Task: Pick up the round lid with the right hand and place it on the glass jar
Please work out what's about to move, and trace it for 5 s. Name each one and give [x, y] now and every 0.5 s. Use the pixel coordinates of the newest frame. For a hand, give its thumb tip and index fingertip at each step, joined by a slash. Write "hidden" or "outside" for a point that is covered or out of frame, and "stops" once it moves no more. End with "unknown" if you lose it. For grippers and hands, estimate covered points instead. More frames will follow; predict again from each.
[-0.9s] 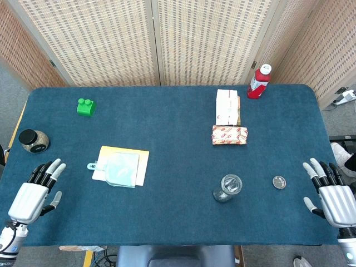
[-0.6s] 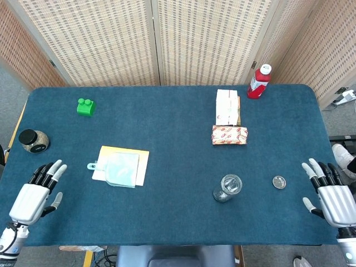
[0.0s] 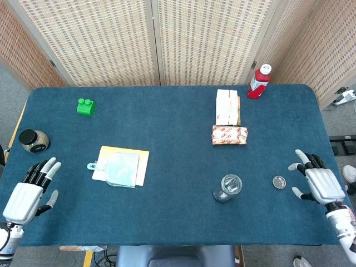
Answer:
right robot hand: [293, 189]/[289, 169] [286, 186]/[284, 176] [293, 187]/[291, 178] [291, 186]/[291, 178] [288, 185]/[287, 178] [285, 186]/[284, 179] [282, 185]/[281, 179] [281, 186]/[280, 181] [279, 185]/[280, 180] [279, 183]/[280, 179] [277, 179]/[278, 174]

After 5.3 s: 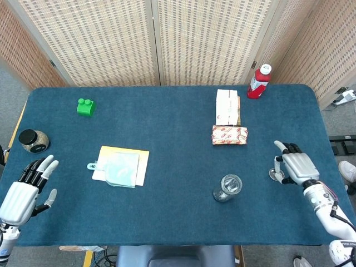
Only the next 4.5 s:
round metal lid: [276, 175] [255, 171] [238, 174] [234, 178] [232, 182] stops
left robot hand: [55, 190]/[57, 162] [55, 190]/[57, 161] [53, 190]/[55, 161] [52, 190]/[54, 161] [52, 190]/[53, 161] [51, 189]/[52, 160] [51, 189]/[51, 160] [54, 188]/[55, 159] [57, 186]/[60, 158] [60, 186]/[63, 158]
right robot hand: [276, 176]/[278, 171] [255, 172]/[255, 168] [237, 175]/[238, 171] [233, 179]/[234, 174] [233, 182]/[233, 177] [235, 184]/[230, 174] [237, 185]/[227, 169] [261, 186]/[251, 159] [299, 193]/[295, 160] [313, 200]/[314, 166]

